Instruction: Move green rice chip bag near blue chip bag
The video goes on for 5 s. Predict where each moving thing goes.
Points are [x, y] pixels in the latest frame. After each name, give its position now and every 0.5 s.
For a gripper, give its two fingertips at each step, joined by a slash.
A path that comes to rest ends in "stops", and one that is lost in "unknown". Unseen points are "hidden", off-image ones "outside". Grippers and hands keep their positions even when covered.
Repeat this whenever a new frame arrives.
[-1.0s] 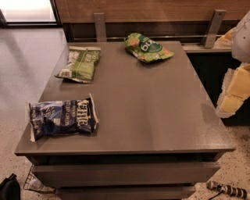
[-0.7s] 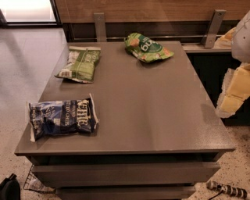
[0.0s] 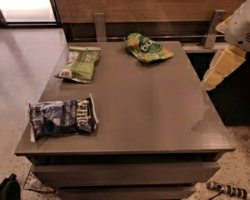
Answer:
green rice chip bag: [148, 48] [148, 48] [148, 48] [148, 48] [148, 48] [148, 48] [148, 48] [148, 48] [147, 48] [145, 48] [143, 46]
robot gripper with yellow fingers: [205, 87]/[216, 29] [183, 67]/[195, 32] [162, 47]/[173, 34] [152, 46]/[163, 35] [149, 48]/[159, 37] [138, 52]/[150, 39] [132, 55]/[145, 41] [130, 57]/[144, 42] [133, 59]/[145, 44] [135, 57]/[142, 49] [136, 54]/[141, 48]

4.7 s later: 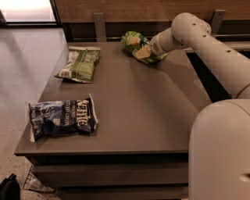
green rice chip bag: [144, 48] [142, 45] [141, 42] [143, 37] [152, 28] [161, 18] [164, 21] [164, 32] [161, 52] [156, 66] [149, 71]
robot gripper with yellow fingers: [136, 57]/[141, 50] [136, 53]/[140, 47] [136, 50]/[140, 44] [140, 45]/[143, 39] [150, 36]/[153, 31] [159, 28]/[162, 22] [162, 32]/[164, 25] [163, 44]/[165, 37] [162, 63]/[164, 55] [159, 77]/[161, 69] [153, 81]/[154, 73]

